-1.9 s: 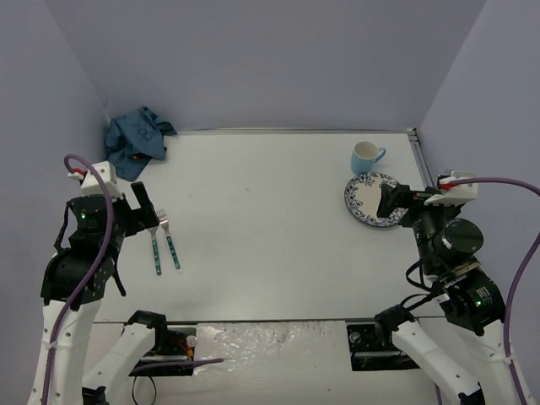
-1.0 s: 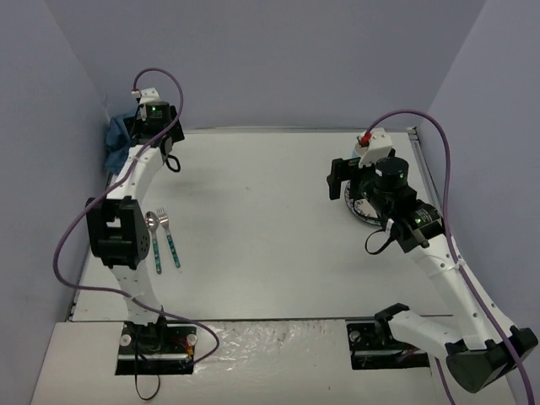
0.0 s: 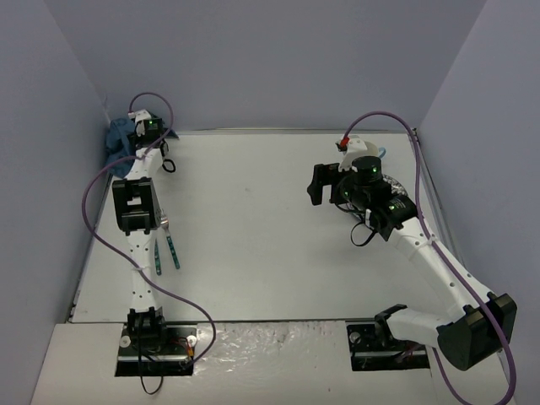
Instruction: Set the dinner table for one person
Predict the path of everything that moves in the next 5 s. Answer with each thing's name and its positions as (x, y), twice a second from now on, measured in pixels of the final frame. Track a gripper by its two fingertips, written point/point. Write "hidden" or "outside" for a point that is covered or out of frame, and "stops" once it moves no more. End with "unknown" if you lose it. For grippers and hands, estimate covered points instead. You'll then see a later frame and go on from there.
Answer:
blue lettered cloth placemat: (136, 142) (137, 143) (201, 166) (255, 197) (262, 202) (262, 202) (262, 202) (262, 202) (260, 202) (255, 201) (254, 185)
left gripper: (135, 137)/(160, 128) (149, 139)/(156, 137) (222, 165)/(228, 165) (251, 185)/(280, 187) (205, 171)/(237, 169) (197, 181)/(226, 177) (200, 184)/(225, 180) (209, 181)/(224, 178) (216, 181)/(224, 179) (200, 178)/(205, 177) (188, 163)/(193, 162)
right gripper: (316, 205)/(317, 167) (315, 206)/(316, 169) (322, 216)/(325, 178) (324, 223)/(330, 185) (309, 224)/(315, 189) (293, 221)/(299, 187) (283, 219)/(288, 187) (279, 218)/(284, 188) (282, 210)/(285, 196) (294, 186)/(296, 181) (309, 170)/(311, 164)

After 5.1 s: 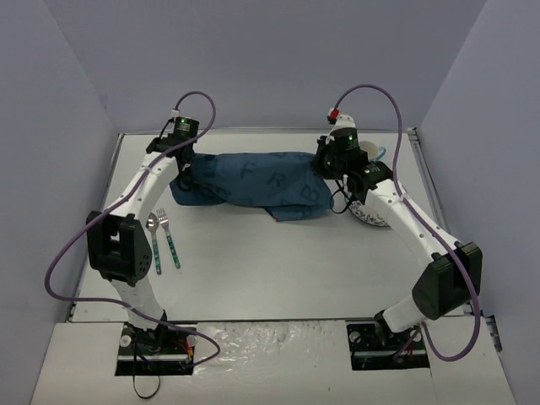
blue lettered cloth placemat: (254, 182) (249, 162) (233, 181) (247, 220) (246, 214) (245, 210) (244, 209) (240, 200) stops
left gripper: (186, 160)/(191, 159) (160, 122)/(166, 121) (149, 112)/(156, 111) (205, 152)/(210, 152) (202, 118)/(233, 120) (187, 137)/(216, 135) (194, 163)/(219, 160) (194, 151)/(219, 148) (218, 164)/(246, 167) (228, 195)/(254, 200) (228, 194)/(254, 199)
right gripper: (312, 166)/(314, 160) (327, 149)/(329, 142) (332, 163)/(334, 156) (326, 217)/(327, 211) (320, 231)/(322, 221) (305, 227)/(305, 196) (287, 253)/(279, 221) (262, 254)/(252, 223) (296, 231)/(296, 198) (304, 228)/(309, 198) (304, 222)/(308, 210)

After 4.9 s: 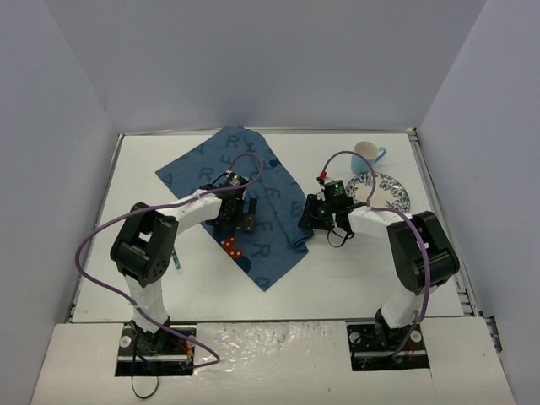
blue lettered cloth placemat: (240, 199) (245, 201) (248, 202) (248, 203) (246, 205) (245, 208) (242, 214) stops
left gripper: (228, 194)/(254, 199) (228, 194)/(254, 198) (228, 194)/(253, 198) (226, 195)/(252, 199) (222, 199)/(249, 203) (218, 205)/(245, 209) (212, 206)/(239, 210) (210, 183)/(238, 185) (213, 180)/(240, 181) (215, 176)/(243, 177) (196, 156)/(231, 155)
right gripper: (301, 227)/(307, 213) (311, 210)/(313, 199) (316, 217)/(318, 186) (314, 220)/(317, 188) (315, 221)/(319, 189) (320, 219)/(324, 187) (319, 216)/(323, 183) (312, 219)/(315, 186) (318, 213)/(322, 181) (324, 208)/(329, 175) (373, 207)/(386, 212)

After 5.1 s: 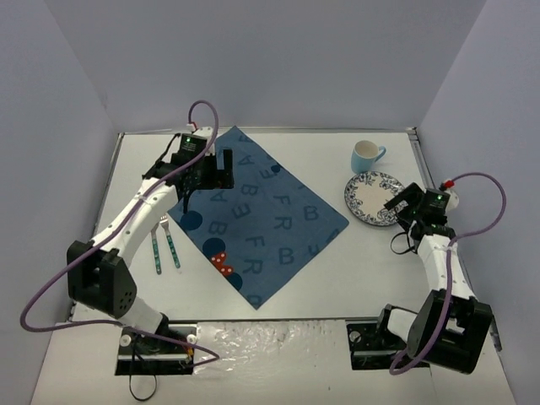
floral patterned plate: (377, 199) (377, 199) (377, 199) (375, 199) (362, 199) (271, 192) (249, 197) (243, 204) stops
left gripper: (192, 151)/(228, 150) (183, 175)/(216, 175) (183, 175)/(216, 175) (183, 175)/(216, 175) (181, 162)/(217, 161) (180, 159)/(215, 158) (168, 167)/(203, 165) (167, 171)/(203, 170) (167, 174)/(202, 172) (167, 174)/(202, 172) (168, 179)/(203, 178)
right gripper: (386, 207)/(400, 221) (386, 218)/(397, 233) (387, 208)/(394, 225) (390, 219)/(392, 224) (381, 215)/(383, 219) (298, 193)/(300, 197) (274, 192)/(276, 197) (269, 199)/(271, 205) (299, 181)/(310, 154) (381, 134)/(387, 100) (370, 150)/(368, 121)

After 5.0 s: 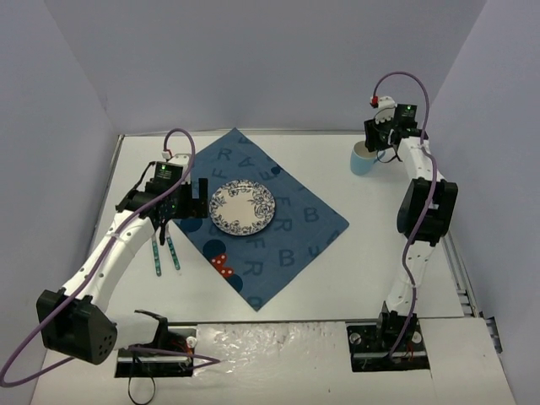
light blue mug: (365, 156) (364, 157) (361, 166) (356, 182) (354, 183) (353, 183) (350, 180) (326, 201) (323, 210) stops
left gripper: (168, 180)/(203, 179) (168, 181)/(202, 181) (168, 181)/(202, 180) (170, 179)/(205, 178) (170, 180)/(205, 180) (169, 181)/(205, 180) (168, 183)/(202, 182) (163, 186)/(198, 184) (159, 193)/(194, 190) (159, 197)/(194, 194) (156, 203)/(189, 197)
right gripper: (370, 151)/(367, 122) (369, 154)/(365, 132) (371, 166)/(371, 152) (363, 181)/(369, 163) (361, 171)/(361, 143) (359, 177)/(357, 159) (360, 176)/(364, 173) (336, 198)/(340, 196) (333, 207)/(337, 204) (332, 210)/(335, 207) (331, 200)/(336, 166)

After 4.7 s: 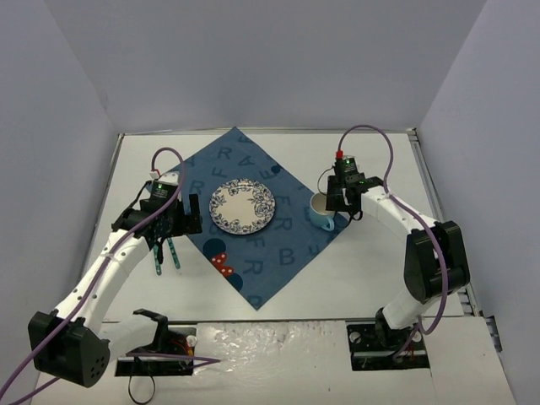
fork with green handle: (169, 239) (169, 239) (169, 239) (169, 238) hidden hidden (198, 178) (201, 175) stops
left gripper: (159, 197)/(194, 195) (154, 207)/(186, 199) (152, 215)/(178, 204) (157, 222)/(170, 216) (166, 198)/(172, 198) (179, 168)/(184, 171) (199, 173)/(202, 176) (200, 169)/(209, 170) (186, 159)/(210, 159) (149, 189)/(173, 184) (141, 220)/(156, 214)
right gripper: (327, 210)/(329, 181) (334, 193)/(341, 156) (339, 198)/(344, 159) (339, 209)/(342, 170) (339, 210)/(341, 171) (338, 211)/(338, 172) (339, 213)/(337, 175) (339, 214)/(337, 176) (340, 216)/(339, 178) (341, 232)/(342, 195) (344, 244)/(346, 207)

